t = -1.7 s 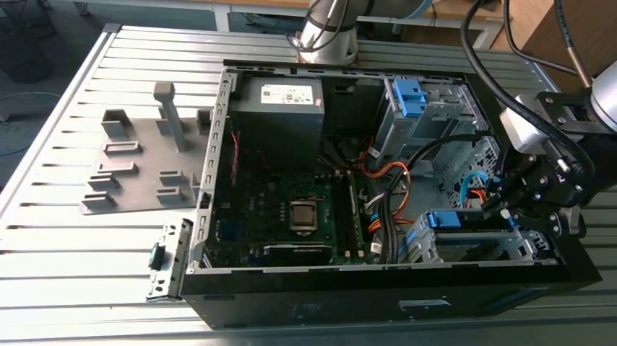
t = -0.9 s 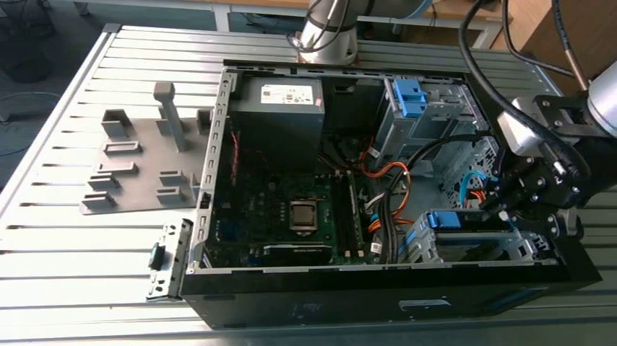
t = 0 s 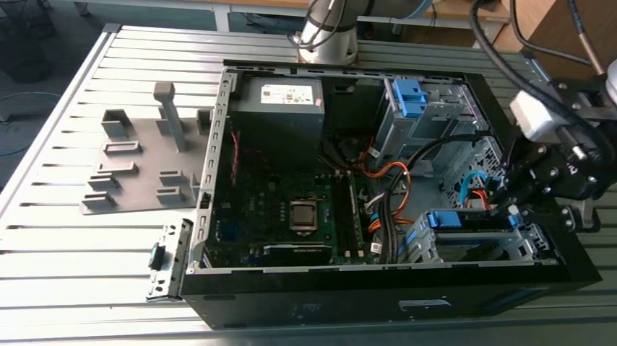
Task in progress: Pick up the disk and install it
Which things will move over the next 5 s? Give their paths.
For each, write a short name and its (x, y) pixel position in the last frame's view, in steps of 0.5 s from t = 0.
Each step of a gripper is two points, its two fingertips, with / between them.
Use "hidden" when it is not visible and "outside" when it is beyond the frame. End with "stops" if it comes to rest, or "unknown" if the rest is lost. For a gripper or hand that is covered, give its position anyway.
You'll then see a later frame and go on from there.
gripper: (494, 203)/(498, 214) (500, 198)/(504, 208) (503, 201)/(504, 203) (506, 199)/(506, 200) (515, 191)/(515, 192) (519, 188)/(519, 188) (519, 188)/(519, 188) (518, 186)/(520, 190) (515, 179)/(523, 197) (514, 175)/(525, 201) (510, 168)/(521, 193)

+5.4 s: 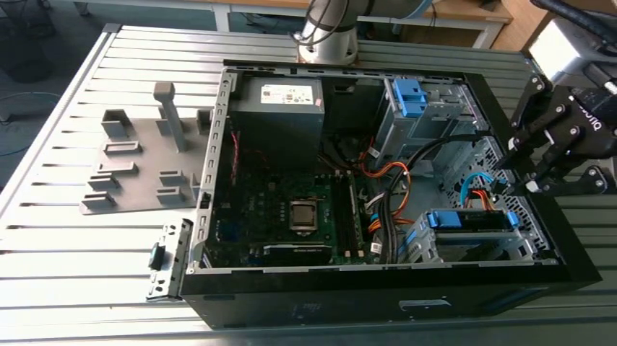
gripper: (505, 167)/(516, 191) (498, 169)/(508, 192) (496, 169)/(506, 193) (496, 170)/(506, 193) (498, 176)/(503, 187) (500, 179)/(502, 184) (499, 179)/(501, 184) (497, 187)/(499, 191) (494, 194)/(496, 199) (490, 197)/(492, 202) (488, 200)/(489, 204)

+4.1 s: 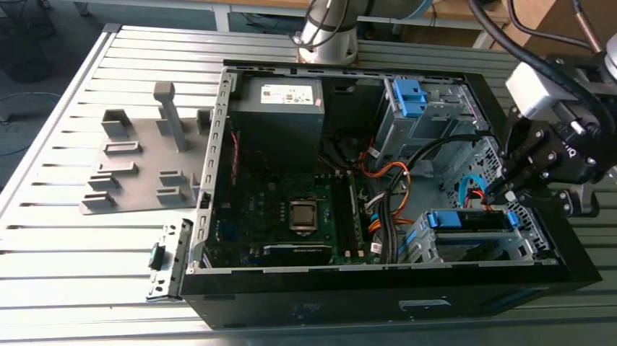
gripper: (493, 195)/(495, 200) (489, 198)/(491, 202) (487, 200)/(489, 205) (486, 203)/(488, 208) (486, 205)/(487, 210) (485, 206)/(486, 211) (483, 208)/(484, 212) stops

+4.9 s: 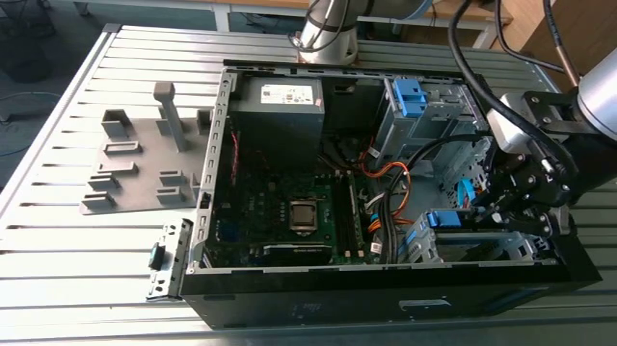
gripper: (480, 206)/(483, 217) (485, 198)/(490, 214) (486, 199)/(490, 211) (487, 205)/(487, 206) (484, 208)/(484, 209) (482, 211)/(483, 212) (483, 210)/(483, 211) (491, 203)/(491, 204) (498, 201)/(498, 201) (507, 193)/(507, 193) (512, 188)/(512, 189)

